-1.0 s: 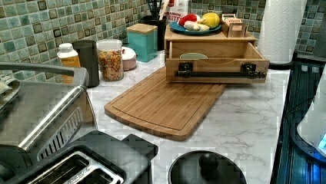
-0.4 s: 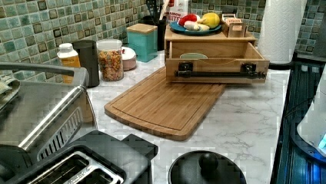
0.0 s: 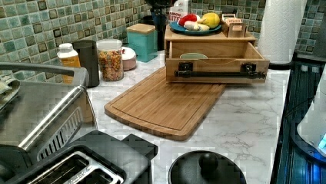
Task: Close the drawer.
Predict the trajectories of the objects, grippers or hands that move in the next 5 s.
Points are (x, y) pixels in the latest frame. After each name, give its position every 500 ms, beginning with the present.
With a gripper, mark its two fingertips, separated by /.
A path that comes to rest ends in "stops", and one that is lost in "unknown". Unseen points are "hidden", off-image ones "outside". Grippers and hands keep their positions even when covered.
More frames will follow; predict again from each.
wooden drawer with black handle: (215, 63) (215, 63) (215, 63) (215, 63) (215, 63) (215, 63) (215, 62) (214, 61) (214, 59) (212, 57) (210, 52)
black robot gripper: (161, 35)/(160, 33) (167, 44)/(165, 42) (160, 55)/(159, 53) (179, 72)/(179, 69) (197, 86)/(197, 84) (211, 90)/(211, 88) (218, 87)/(217, 85) (222, 86)/(222, 84) (221, 85)/(221, 82) (216, 80)/(215, 78) (208, 71)/(208, 69)

